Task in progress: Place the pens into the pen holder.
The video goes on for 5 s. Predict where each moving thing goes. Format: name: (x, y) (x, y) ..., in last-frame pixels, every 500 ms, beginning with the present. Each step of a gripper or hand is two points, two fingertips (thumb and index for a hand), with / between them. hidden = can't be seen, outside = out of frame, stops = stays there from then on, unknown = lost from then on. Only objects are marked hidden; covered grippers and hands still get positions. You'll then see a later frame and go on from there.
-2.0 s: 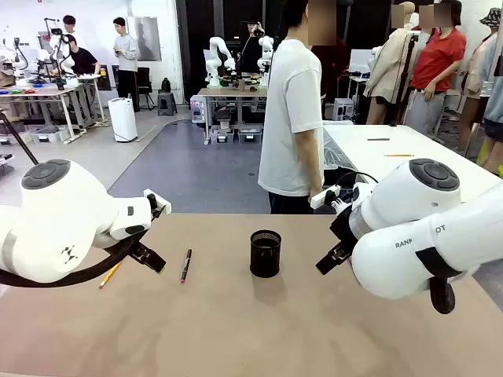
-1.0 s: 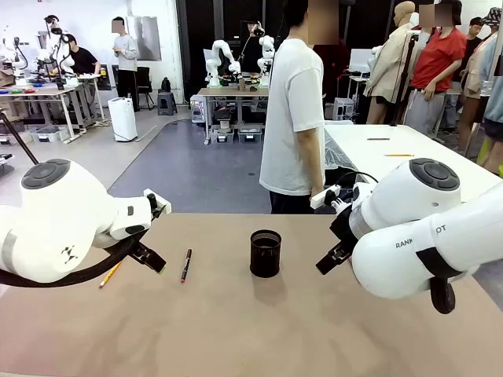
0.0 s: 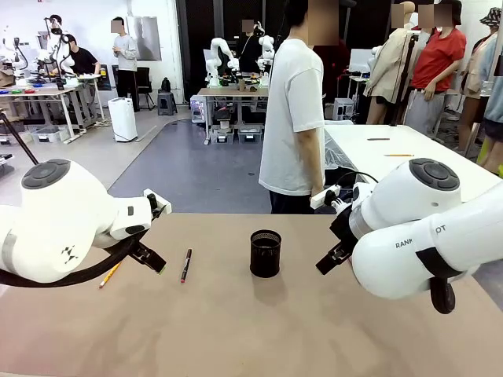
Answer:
robot's left gripper: (160, 271)/(135, 254) (168, 273)/(144, 258) (158, 238)/(138, 229) (134, 212)/(118, 202) (109, 180)/(90, 170) (103, 168)/(83, 158) (100, 161)/(81, 150) (100, 161)/(81, 151) (100, 161)/(81, 151) (100, 161)/(81, 151) (116, 177)/(93, 170)
robot's right gripper: (346, 253)/(321, 271) (329, 259)/(303, 277) (324, 246)/(303, 260) (345, 197)/(328, 209) (376, 165)/(361, 176) (394, 153)/(381, 162) stops

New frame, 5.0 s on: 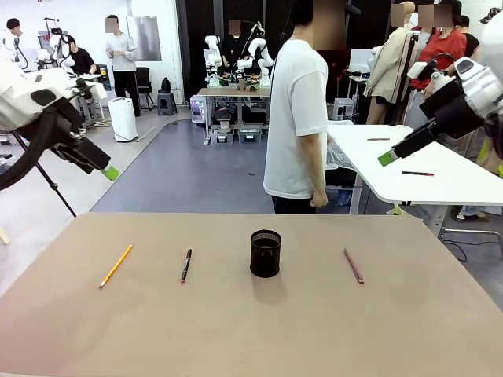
yellow pencil: (399, 156) (399, 156) (399, 156) (399, 156) (399, 156) (399, 156) (399, 156) (395, 149) (358, 132) (349, 133) (340, 134)
brownish pink pen: (378, 139) (378, 139) (378, 137) (375, 130) (354, 132) (352, 141) (351, 146) (353, 151) (351, 136) (344, 136) (337, 136)
hand on the left: (326, 204)/(321, 207) (311, 206)/(306, 209) (314, 200)/(309, 203) (339, 176)/(336, 182) (358, 134)/(356, 141) (358, 143)/(355, 148) (357, 148)/(352, 153) (358, 150)/(356, 156) (360, 135)/(359, 141) (376, 148)/(377, 152) (391, 161)/(395, 163)
hand on the right: outside (355, 113)/(363, 116) (371, 136)/(378, 136) (368, 132)/(373, 131) (348, 130)/(351, 134) (363, 139)/(370, 139) (387, 149)/(395, 148) (385, 149)/(392, 148) (351, 131)/(354, 134) (345, 132)/(347, 135) (338, 133)/(339, 137)
robot's left gripper: (116, 177)/(93, 170) (148, 193)/(119, 185) (151, 194)/(124, 186) (158, 199)/(127, 193) (178, 210)/(143, 206) (208, 234)/(173, 228) (221, 248)/(189, 243) (223, 250)/(191, 246) (227, 251)/(195, 249) (215, 249)/(185, 249) (210, 254)/(180, 255)

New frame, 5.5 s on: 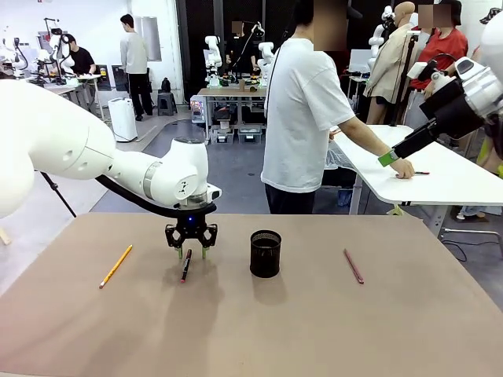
black pen with red end: (186, 265) (190, 264) (199, 260) (225, 242) (227, 205) (215, 164) (214, 176) (185, 170) (156, 165) (149, 165) (143, 165)
black pen with red end: (414, 173) (336, 130) (333, 131) (326, 137) (314, 144) (292, 163) (259, 171) (261, 210) (262, 249) stops
yellow pencil: (332, 134) (334, 131) hidden hidden hidden (296, 160) (317, 167) (324, 168) (331, 170) (300, 171) (269, 172)
brownish pink pen: (330, 137) (334, 130) (335, 126) (334, 128) (317, 141) (297, 164) (318, 169) (324, 170) (330, 172) (325, 176) (320, 181)
hand on the left: (407, 174)/(413, 174) (338, 130)/(338, 136) (339, 129)/(340, 134) (343, 125)/(343, 131) (326, 136)/(326, 143) (293, 160)/(290, 166) (251, 156)/(249, 162) (255, 170)/(255, 176) (259, 183)/(261, 190) (260, 172)/(261, 178) (261, 160)/(260, 167)
hand on the right: (332, 134)/(332, 139) (337, 124)/(340, 127) (334, 127)/(336, 133) (334, 134)/(336, 141) (322, 143)/(325, 150) (295, 159)/(294, 167) (316, 165)/(316, 174) (322, 167)/(320, 176) (328, 168)/(324, 177) (323, 172)/(319, 181) (319, 175)/(314, 184)
robot's left gripper: (203, 257)/(182, 257) (194, 259)/(188, 259) (204, 258)/(200, 258) (233, 233)/(230, 234) (233, 186)/(230, 187) (219, 155)/(217, 156) (217, 163)/(216, 163) (207, 162)/(206, 162) (158, 154)/(158, 153) (145, 153)/(145, 153) (145, 153)/(144, 152)

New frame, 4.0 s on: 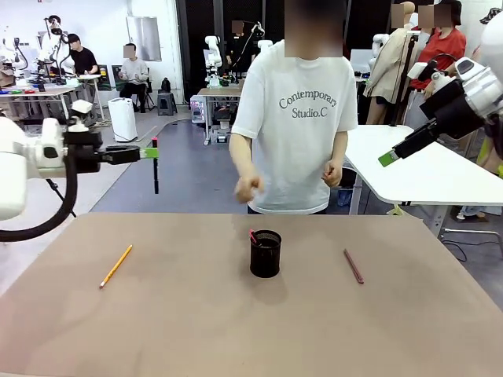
black pen with red end: (156, 165) (149, 165) (143, 165) stops
yellow pencil: (331, 170) (300, 171) (269, 172) (256, 234) (259, 242) stops
brownish pink pen: (330, 172) (325, 176) (320, 181) (316, 178) (314, 176) (290, 180) (260, 203) (260, 235) (261, 246) stops
hand on the left: (259, 183)/(261, 190) (260, 172)/(261, 178) (261, 160)/(260, 167) (249, 209)/(253, 214) (280, 181)/(275, 191) (291, 175)/(287, 181) (255, 190)/(255, 193) (255, 217)/(261, 214) (254, 212)/(258, 211) (249, 207)/(249, 209) (242, 200)/(240, 204)
hand on the right: (328, 168)/(324, 177) (323, 172)/(319, 181) (319, 175)/(314, 184) (315, 173)/(311, 182) (313, 172)/(310, 182) (308, 179)/(306, 189) (325, 193)/(324, 205) (332, 202)/(334, 211) (332, 202)/(334, 210) (329, 200)/(329, 207) (327, 200)/(325, 206)
robot's left gripper: (158, 154)/(158, 153) (145, 153)/(145, 153) stops

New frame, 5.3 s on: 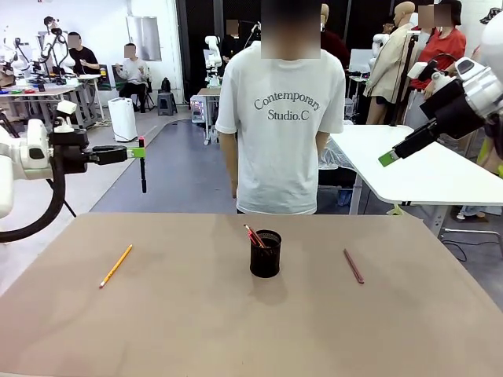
black pen with red end: (143, 165) (149, 163) (206, 152) (249, 170) (262, 175) (269, 183) (284, 194) (291, 206) (286, 210) (278, 210) (271, 210)
robot's left gripper: (145, 153)/(144, 152) (154, 152)/(153, 151) (209, 141)/(208, 139) (257, 160)/(256, 156) (266, 166)/(265, 163) (269, 171)/(269, 168) (293, 187)/(292, 184) (295, 200)/(294, 197) (293, 207)/(292, 204) (285, 198)/(284, 195) (275, 201)/(274, 199)

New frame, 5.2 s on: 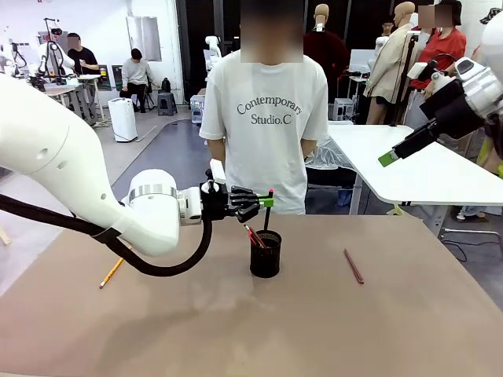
black pen with red end: (268, 210) (270, 221) (266, 254) stops
robot's left gripper: (272, 203)/(271, 200) (273, 210)/(271, 205) (274, 213)/(268, 198) (272, 214)/(264, 194) (272, 215)/(264, 195) (247, 205)/(241, 185) (203, 200)/(195, 179) (180, 206)/(172, 188) (180, 206)/(172, 188) (157, 212)/(146, 193) (129, 221)/(112, 203)

